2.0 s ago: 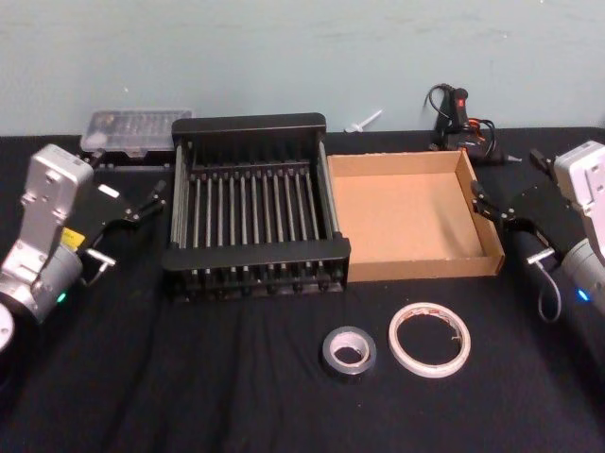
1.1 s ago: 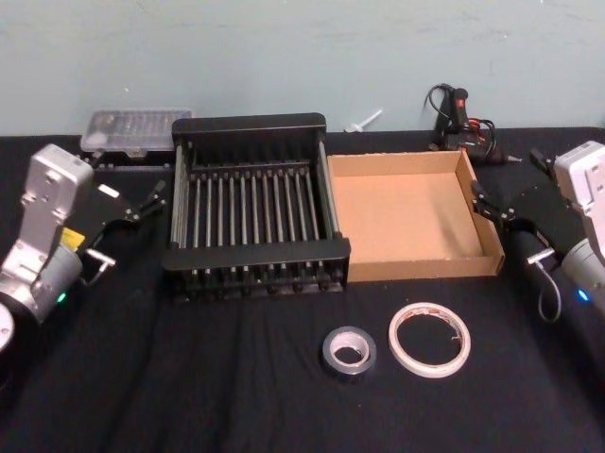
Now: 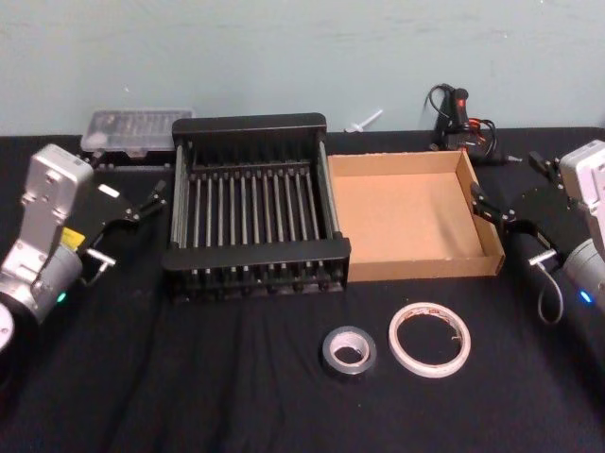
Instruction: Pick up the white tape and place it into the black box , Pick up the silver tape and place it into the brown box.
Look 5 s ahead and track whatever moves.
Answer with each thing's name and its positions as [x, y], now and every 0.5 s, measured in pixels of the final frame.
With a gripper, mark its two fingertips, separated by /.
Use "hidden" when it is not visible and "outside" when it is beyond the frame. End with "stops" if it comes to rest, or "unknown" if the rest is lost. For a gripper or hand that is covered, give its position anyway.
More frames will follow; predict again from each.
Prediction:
white tape roll: [431, 341] [431, 341] [431, 341] [431, 341] [431, 341] [431, 341] [431, 341] [431, 341] [433, 342] [435, 343] [441, 325]
robot's right gripper: [464, 184]/[518, 157] [453, 217]/[504, 190] [441, 272]/[489, 244] [434, 310]/[480, 282] [427, 323]/[473, 295] [425, 326]/[471, 298] [423, 330]/[468, 301] [426, 327]/[465, 302] [436, 320]/[455, 308] [446, 317]/[451, 314] [447, 311]/[451, 309]

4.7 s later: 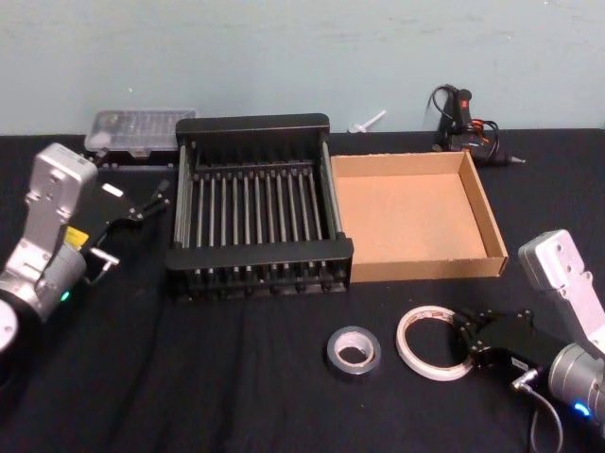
white tape roll: [436, 344] [444, 312] [453, 280] [444, 216] [401, 175] [327, 159] [313, 171] [299, 184] [289, 193] [286, 197] [284, 200]
robot's right gripper: [446, 317]/[451, 314] [449, 301]/[454, 298] [466, 255]/[471, 252] [456, 187]/[461, 184] [410, 148]/[414, 144] [336, 132]/[340, 128] [287, 140]/[291, 136] [281, 144]/[285, 140] [272, 149]/[291, 130] [264, 159]/[301, 121] [275, 156]/[314, 116]

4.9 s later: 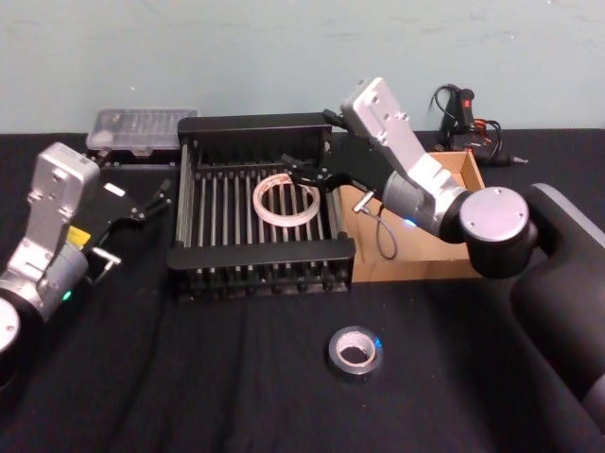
robot's right gripper: [269, 158]/[308, 118] [320, 163]/[363, 123] [365, 220]/[409, 181] [365, 287]/[405, 246] [345, 321]/[382, 278] [334, 342]/[367, 296] [332, 347]/[365, 300] [333, 346]/[365, 300] [332, 344]/[365, 298] [331, 348]/[364, 302] [331, 352]/[363, 306]

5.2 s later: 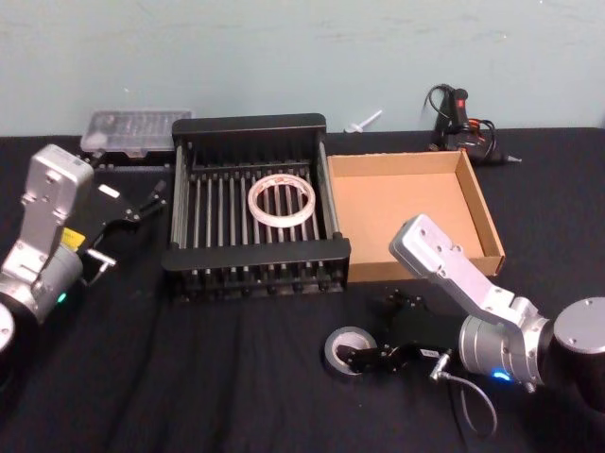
silver tape roll: [352, 354] [352, 354] [358, 348] [358, 348] [368, 326] [407, 263] [409, 223] [401, 188] [389, 188] [385, 205] [384, 206]
robot's right gripper: [331, 352]/[363, 306] [334, 346]/[359, 311] [343, 335]/[353, 322] [346, 332]/[352, 324] [358, 306]/[364, 298] [401, 244]/[408, 237] [416, 183]/[424, 178] [397, 167]/[405, 163] [382, 176]/[389, 172] [379, 175]/[391, 170] [368, 179]/[400, 165]

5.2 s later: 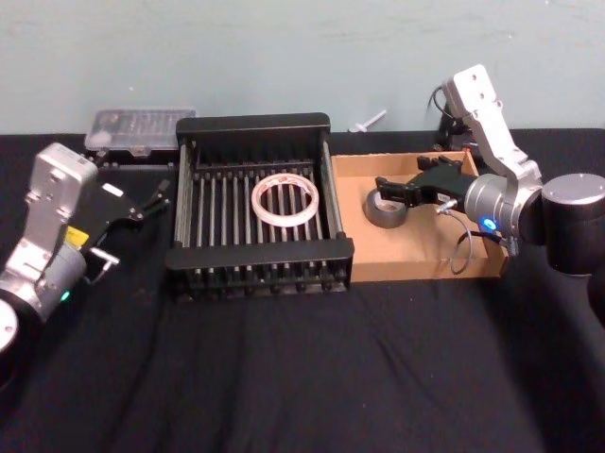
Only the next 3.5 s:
robot's right gripper: [365, 181]/[403, 163] [367, 179]/[410, 159] [397, 156]/[446, 133] [414, 159]/[467, 135] [416, 165]/[468, 142] stops

